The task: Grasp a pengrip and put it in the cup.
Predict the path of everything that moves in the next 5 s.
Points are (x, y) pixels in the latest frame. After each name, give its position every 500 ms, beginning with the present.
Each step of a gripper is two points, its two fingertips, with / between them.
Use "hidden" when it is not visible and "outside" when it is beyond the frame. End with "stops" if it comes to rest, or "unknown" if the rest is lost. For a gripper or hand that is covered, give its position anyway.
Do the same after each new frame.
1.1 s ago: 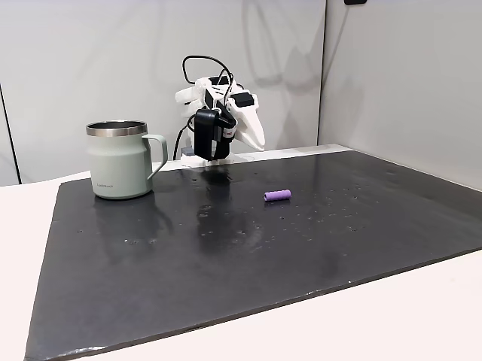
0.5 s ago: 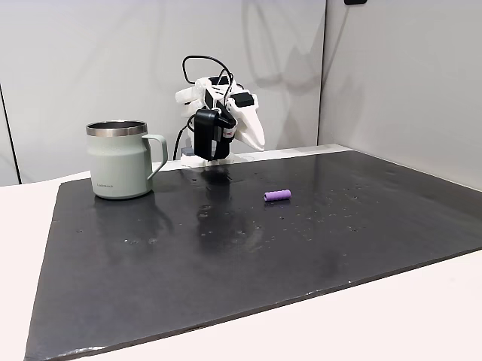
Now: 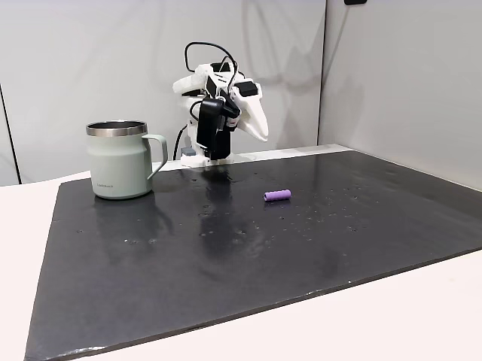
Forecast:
purple pen grip: (277, 196) (277, 196) (277, 196) (277, 196) (277, 196) (277, 195) (274, 189) (275, 163) (279, 116) (272, 80) (221, 74)
white robot gripper: (266, 136)/(265, 141) (284, 94)/(272, 115) (283, 125)/(271, 136) (283, 156)/(271, 156) (283, 185)/(271, 177) (285, 201)/(272, 192) (278, 193)/(274, 188) (279, 166)/(274, 161) (284, 117)/(279, 114) (276, 80)/(272, 77) (224, 74)/(224, 72)

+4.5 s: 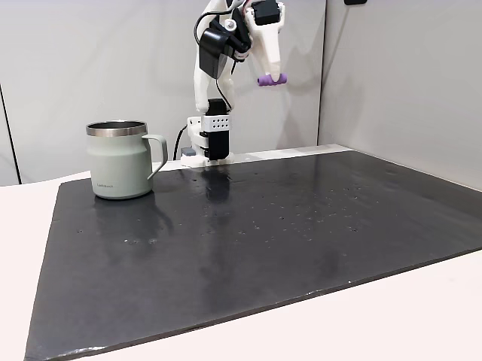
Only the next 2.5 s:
purple pen grip: (272, 80) (221, 74) (171, 68) (139, 65) (134, 66) (129, 68)
white robot gripper: (276, 80)/(272, 77) (224, 74)/(224, 72) (173, 68)/(175, 66) (139, 65)/(144, 63) (133, 65)/(140, 64) (127, 65)/(136, 66)

